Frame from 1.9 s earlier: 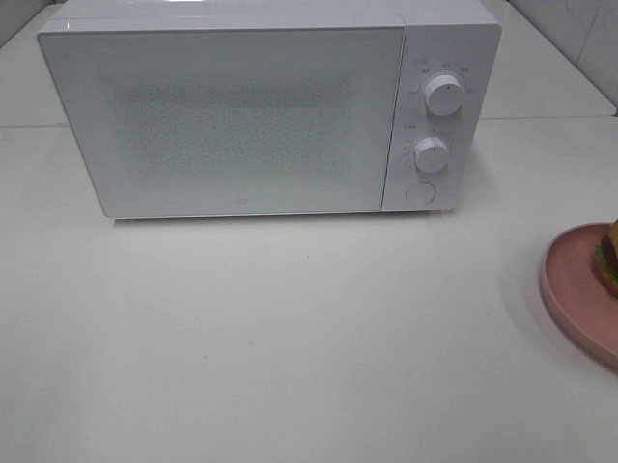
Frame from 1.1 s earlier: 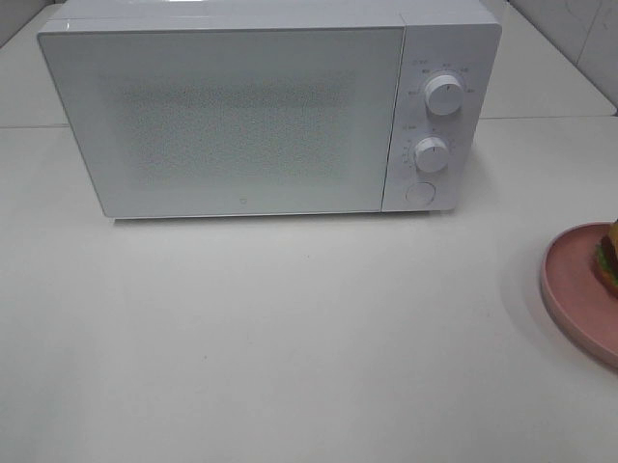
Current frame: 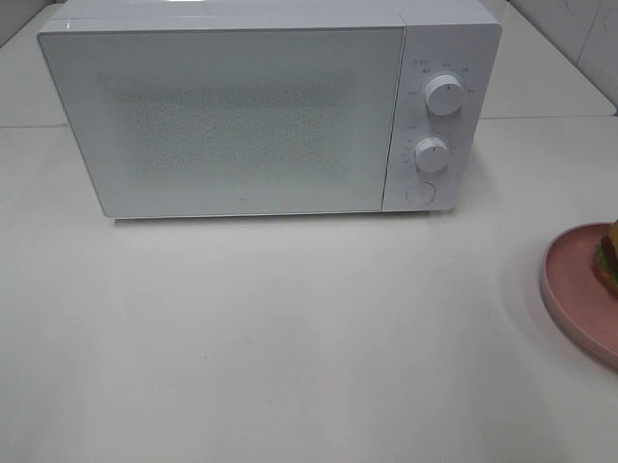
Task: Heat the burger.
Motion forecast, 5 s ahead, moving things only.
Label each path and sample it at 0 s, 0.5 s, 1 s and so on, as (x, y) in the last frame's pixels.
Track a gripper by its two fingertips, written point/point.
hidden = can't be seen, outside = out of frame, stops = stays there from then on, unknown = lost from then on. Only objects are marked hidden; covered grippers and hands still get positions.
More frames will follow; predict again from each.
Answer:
black robot gripper: outside (572, 191)/(604, 138) (476, 229)/(503, 195) (422, 220)/(449, 205) (424, 226)/(433, 197) (426, 239)/(436, 221) (409, 205)/(415, 202) (422, 193)/(427, 190) (420, 200)/(425, 196) (418, 199)/(423, 196) (416, 193)/(421, 190)

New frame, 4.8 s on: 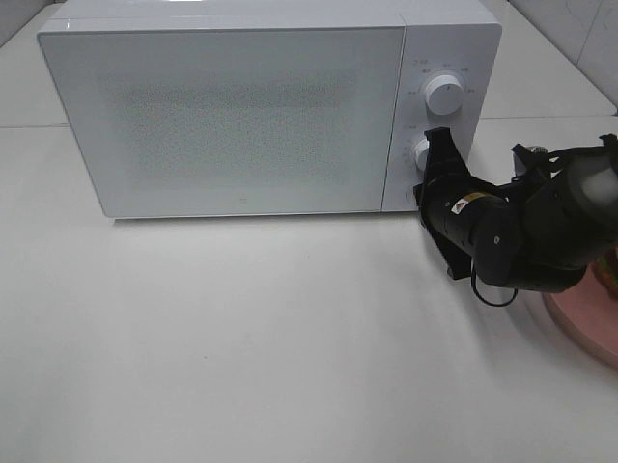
white microwave door: (235, 123) (235, 123) (235, 123) (235, 123) (235, 123) (235, 123) (231, 140) (189, 180) (149, 218) stops

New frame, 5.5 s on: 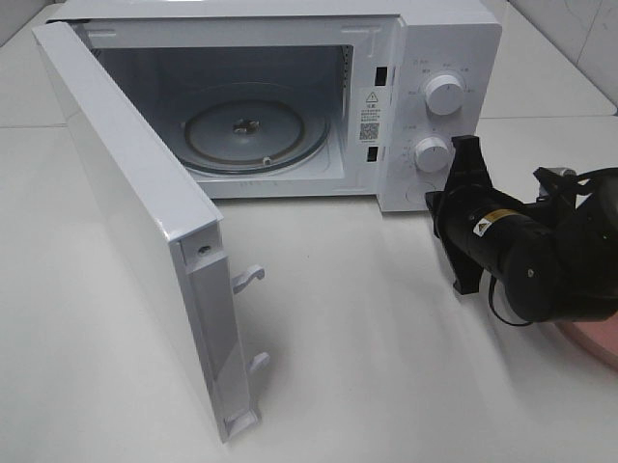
pink plate: (616, 295) (616, 295) (616, 295) (616, 295) (616, 295) (616, 293) (616, 287) (616, 290) (616, 286) (616, 274) (609, 285)
black robot gripper: (429, 202)/(435, 198) (431, 235)/(450, 233) (434, 268)/(466, 268) (454, 294)/(503, 291) (502, 307)/(571, 293) (529, 318)/(605, 299) (525, 323)/(588, 309) (541, 315)/(575, 303) (557, 309)/(573, 297) (572, 314)/(585, 300) (577, 344)/(586, 327)

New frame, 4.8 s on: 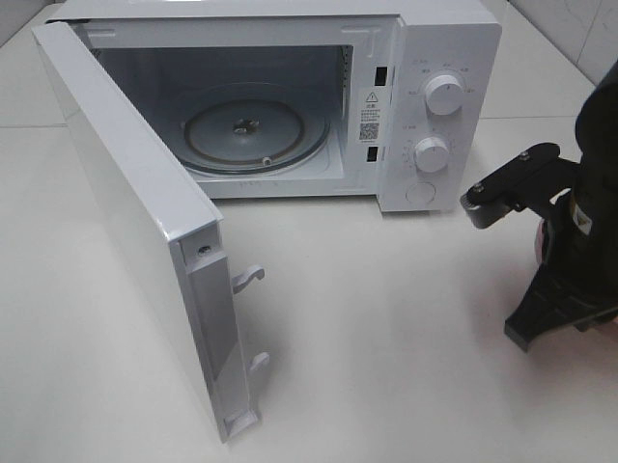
pink plate: (616, 267) (597, 312) (474, 287) (395, 262) (348, 255) (328, 236) (315, 214) (295, 211) (273, 180) (268, 176) (252, 159)
burger: hidden (588, 257) (447, 239) (352, 226) (309, 224) (295, 206) (289, 184) (267, 181) (246, 157) (242, 155) (229, 137)
black robot gripper: (581, 327)/(591, 311) (572, 368)/(579, 351) (514, 335)/(518, 317) (449, 307)/(452, 289) (406, 290)/(408, 273) (382, 271)/(384, 255) (363, 251)/(365, 236) (339, 260)/(341, 243) (319, 230)/(321, 214) (315, 223)/(317, 208) (296, 204)/(297, 189)

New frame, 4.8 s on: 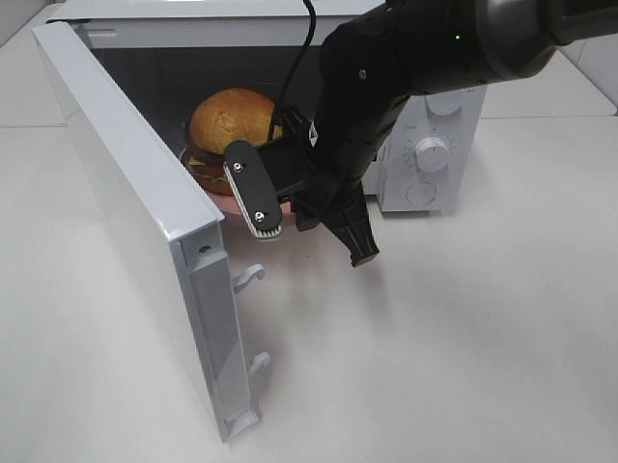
pink plate: (257, 165) (245, 150) (236, 135) (232, 126) (241, 123) (243, 121) (236, 118) (234, 120) (233, 122) (237, 122) (238, 123)
burger: (234, 142) (221, 130) (207, 109) (205, 100) (217, 96) stops
black robot gripper: (304, 211)/(305, 196) (284, 193)/(285, 178) (265, 176)/(266, 162) (253, 167)/(255, 155) (256, 164)/(258, 152) (256, 162)/(258, 150) (251, 160)/(253, 147) (249, 162)/(251, 149) stops

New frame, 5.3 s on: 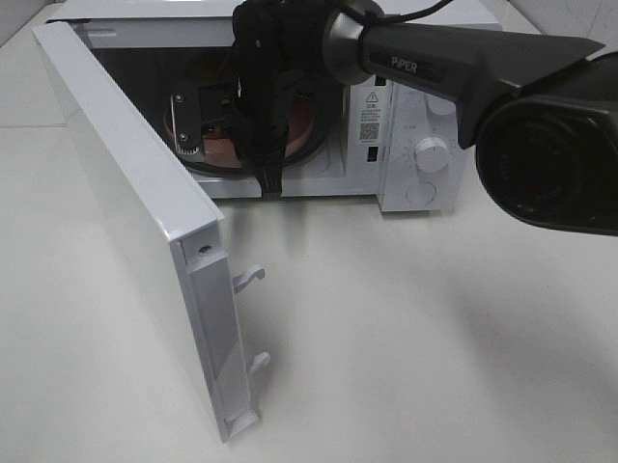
black robot gripper: (252, 166)/(254, 151) (255, 176)/(258, 145) (260, 184)/(264, 140) (275, 188)/(278, 140) (307, 195)/(311, 146) (351, 206)/(356, 154) (406, 217)/(418, 169) (466, 238)/(498, 205) (505, 236)/(553, 213) (571, 216)/(604, 193) outside

